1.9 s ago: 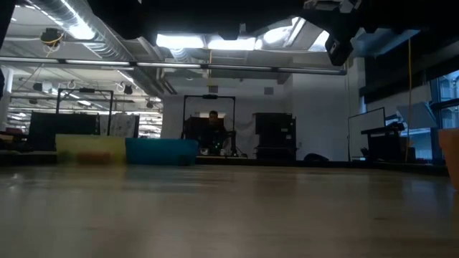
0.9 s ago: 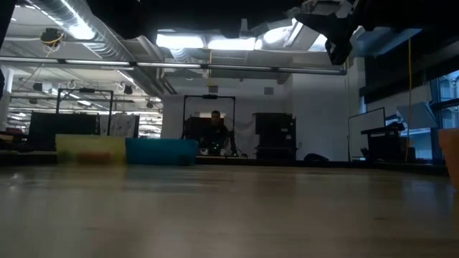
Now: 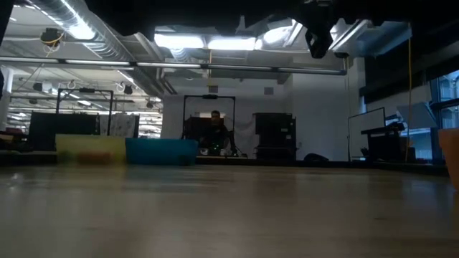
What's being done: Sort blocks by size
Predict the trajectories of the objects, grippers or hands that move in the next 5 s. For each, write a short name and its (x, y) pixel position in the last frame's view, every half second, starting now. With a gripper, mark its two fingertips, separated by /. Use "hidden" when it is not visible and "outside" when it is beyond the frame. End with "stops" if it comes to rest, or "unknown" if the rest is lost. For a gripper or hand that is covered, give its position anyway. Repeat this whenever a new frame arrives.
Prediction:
robot's left gripper: outside (296, 7)/(302, 2) (253, 54)/(247, 40) (195, 59)/(180, 44) (172, 67)/(155, 53) outside outside outside outside outside (149, 123)/(144, 122)
robot's right gripper: outside outside outside outside outside outside outside outside outside outside/(392, 33) (367, 42)/(355, 59)

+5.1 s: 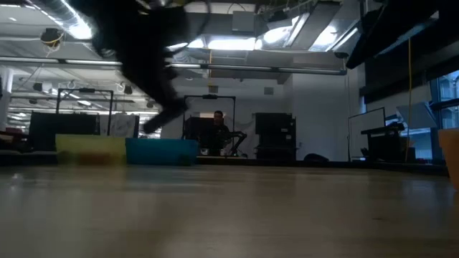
long dark block: (165, 117) (195, 106) (177, 114) (174, 115) hidden hidden hidden hidden hidden hidden hidden
robot's left gripper: (175, 115)/(172, 113) (203, 102)/(205, 104) (177, 112)/(180, 114) (175, 113)/(180, 115) (182, 115)/(188, 115) (172, 109)/(172, 103) (50, 79)/(40, 70) outside outside outside outside
robot's right gripper: (363, 46)/(350, 61) (331, 74)/(324, 75) (323, 88)/(318, 88) (307, 90)/(308, 93) (308, 91)/(308, 94) (314, 93)/(311, 95) (323, 94)/(321, 101) (331, 82)/(330, 93) (349, 96)/(344, 108) (358, 95)/(351, 107) (360, 96)/(352, 109)

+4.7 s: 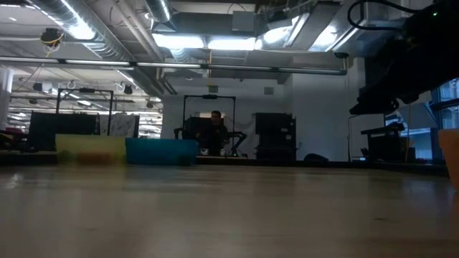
green rectangular block: hidden hidden hidden (167, 115) (173, 120) (171, 140) hidden hidden hidden hidden hidden
robot's left gripper: outside outside (83, 148)/(80, 150) (160, 120)/(160, 122) (169, 126)/(170, 127) (168, 144)/(169, 145) (169, 145)/(172, 147) (177, 117)/(180, 119) (151, 57)/(155, 58) (119, 43)/(125, 39) (154, 58)/(160, 54)
robot's right gripper: (360, 96)/(352, 108) (363, 102)/(355, 113) (356, 95)/(348, 104) (358, 108)/(350, 118) (357, 110)/(351, 120) (357, 111)/(351, 121) (357, 112)/(351, 121) (355, 114)/(351, 122) (352, 117)/(351, 122) (351, 116)/(351, 121) (348, 115)/(350, 117)

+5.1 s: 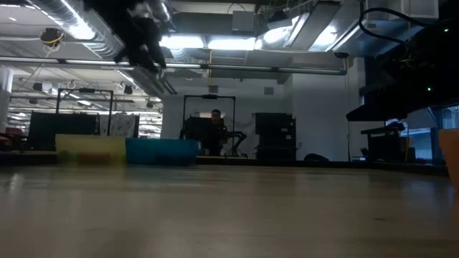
robot's left gripper: (158, 71)/(165, 68) (166, 132)/(172, 132) (178, 135)/(185, 132) (178, 140)/(186, 137) (177, 152)/(187, 149) (170, 155)/(179, 152) (165, 156)/(174, 153) (172, 154)/(182, 150) (169, 155)/(181, 151) stops

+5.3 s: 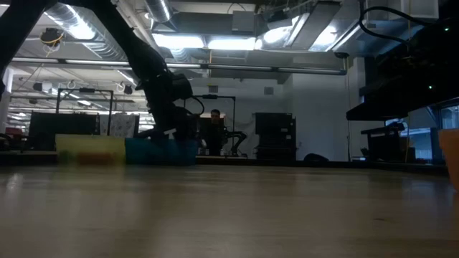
yellow cube: (184, 159) (182, 145) (187, 126) (226, 92) (255, 57) (279, 25) (306, 27) (310, 27) stops
robot's left gripper: (170, 163)/(181, 160) (174, 157)/(181, 155) (182, 126)/(189, 123) (223, 97)/(227, 89) (265, 47)/(267, 36) (277, 24)/(279, 13) (302, 26)/(305, 16) (306, 26)/(310, 16) stops
robot's right gripper: (348, 112)/(349, 116) (348, 112)/(349, 116) (348, 112)/(349, 116) (348, 112)/(349, 116) (346, 95)/(345, 106) (352, 36)/(341, 60) (354, 21)/(338, 46) (339, 22)/(326, 41) (320, 16)/(305, 36) (312, 18)/(300, 34) (312, 20)/(304, 29)

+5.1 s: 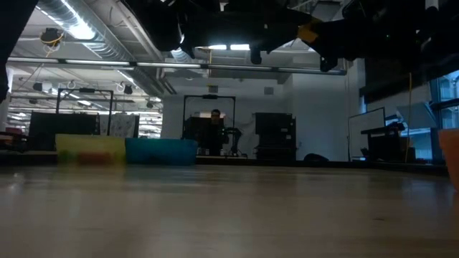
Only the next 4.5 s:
yellow cube: (310, 30) (311, 29) (321, 21) (359, 1) hidden hidden hidden hidden hidden hidden
robot's left gripper: (306, 27)/(310, 18) (306, 32)/(311, 13) (275, 42)/(280, 25) (209, 52)/(214, 40) (175, 60)/(179, 47) (157, 53)/(161, 39) (157, 54)/(161, 40) (125, 15)/outside (114, 61)/(112, 48) (116, 63)/(112, 53)
robot's right gripper: (312, 20)/(304, 29) (313, 19)/(304, 29) (325, 10)/(313, 22) outside outside outside outside outside outside (393, 29)/(381, 45)

